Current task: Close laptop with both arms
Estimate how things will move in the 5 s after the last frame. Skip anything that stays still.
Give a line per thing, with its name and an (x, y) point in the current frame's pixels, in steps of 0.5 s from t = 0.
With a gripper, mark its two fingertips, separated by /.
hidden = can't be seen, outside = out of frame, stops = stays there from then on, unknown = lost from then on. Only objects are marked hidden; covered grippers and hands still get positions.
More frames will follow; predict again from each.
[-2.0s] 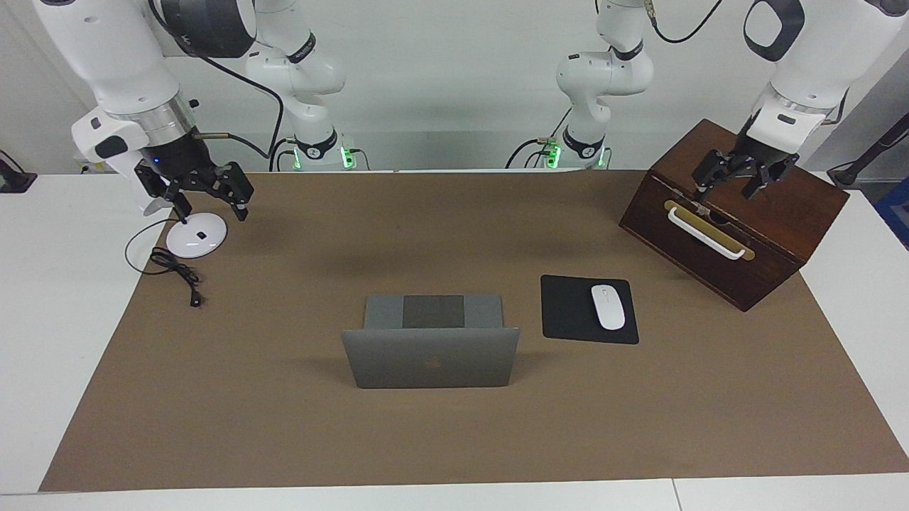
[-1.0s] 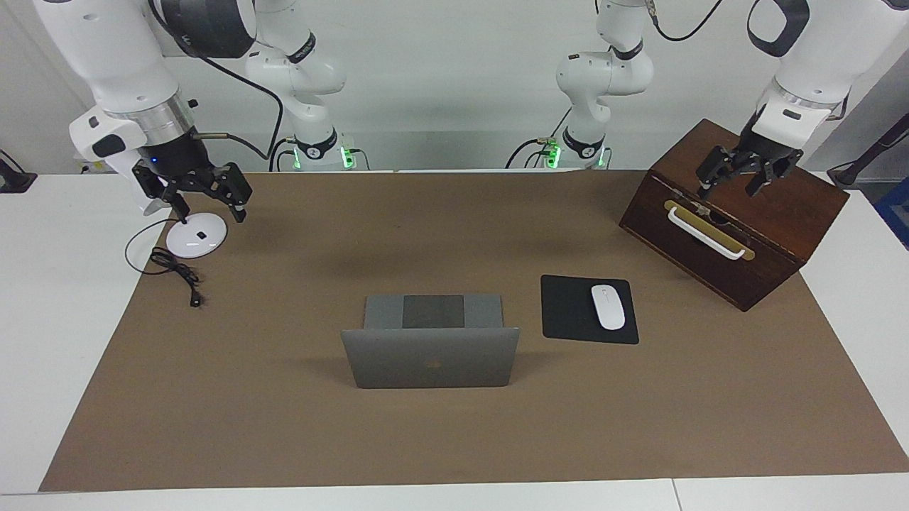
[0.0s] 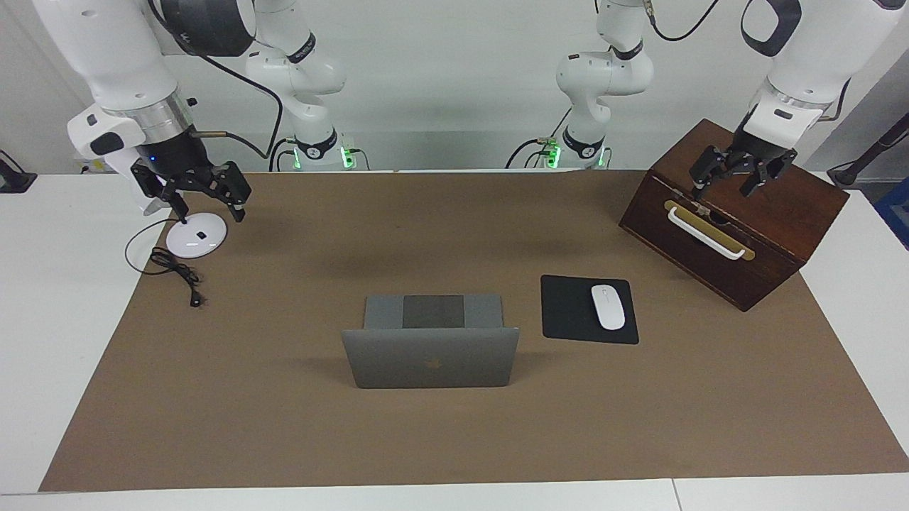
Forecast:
robot's left gripper: (699, 195)/(744, 191) (698, 194)/(743, 191) (705, 197)/(735, 195) (722, 205)/(722, 205) (710, 222)/(711, 222) (665, 245)/(665, 245) (604, 266)/(604, 266) (550, 273)/(550, 274) (525, 285)/(526, 285) (509, 298)/(509, 298) (499, 302)/(499, 302)
robot's right gripper: (186, 215)/(238, 219) (172, 231)/(228, 234) (174, 268)/(216, 270) (194, 274)/(194, 274) (191, 277)/(192, 277) (213, 329)/(213, 329) (291, 364)/(291, 364) (321, 363)/(321, 363) (345, 354)/(346, 354) (361, 364)/(361, 364) (382, 360)/(383, 360)

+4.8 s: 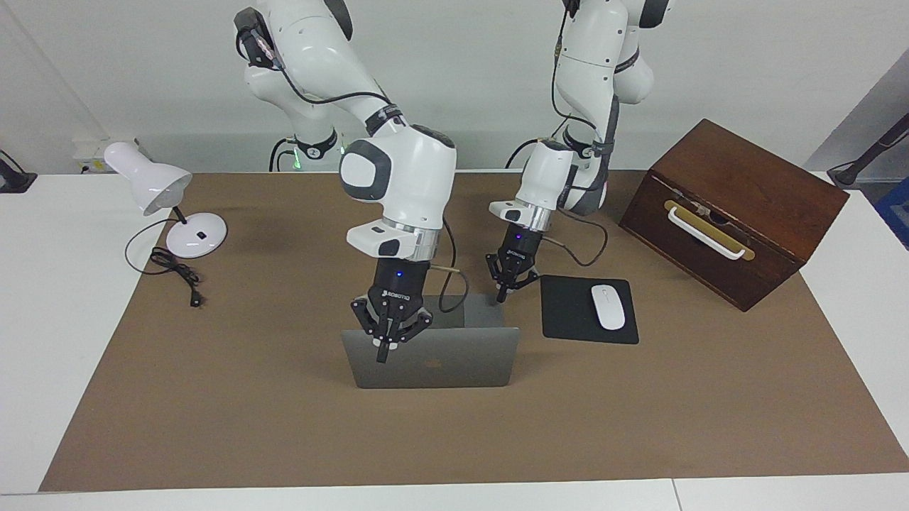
robot's right gripper: (380, 361)/(381, 361) (382, 360)/(382, 361) (379, 360)/(380, 360) (394, 336)/(394, 336) (395, 327)/(395, 327) (390, 325)/(390, 325) (397, 321)/(397, 321) (401, 323)/(402, 323) (407, 328)/(407, 328) (408, 334)/(408, 334) (408, 336)/(408, 336)

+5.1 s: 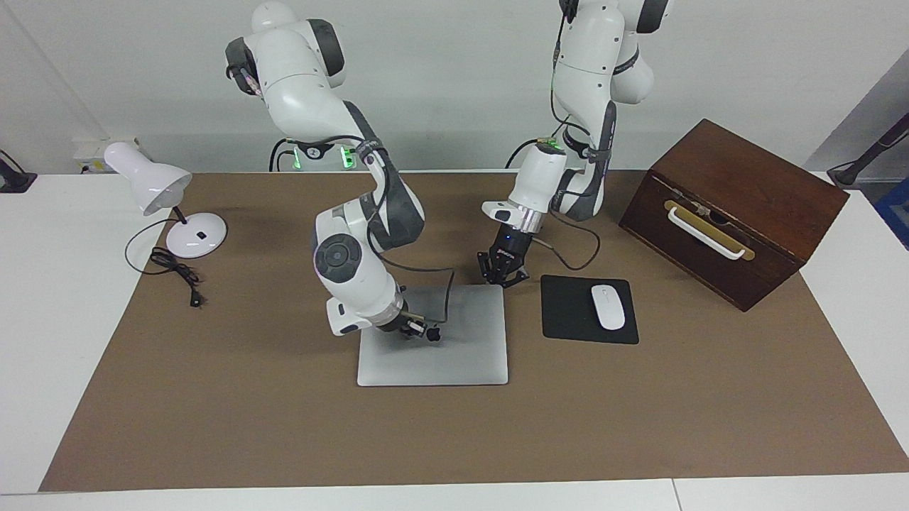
robot's left gripper: (490, 300)/(490, 300) (490, 300)/(490, 300) (495, 303)/(495, 303) (514, 296)/(514, 296) (538, 265)/(538, 265) (600, 234)/(600, 234) (665, 204)/(670, 204) (692, 184)/(728, 184) (697, 182)/(744, 180) (704, 190)/(751, 187) (702, 195)/(748, 190)
robot's right gripper: (408, 336)/(408, 336) (399, 322)/(399, 322) (346, 325)/(346, 325) (275, 348)/(276, 348) (256, 356)/(256, 356) (229, 290)/(241, 290) (184, 217)/(245, 220) (180, 204)/(245, 208) (187, 212)/(246, 213) (160, 204)/(217, 204) (173, 200)/(231, 199)

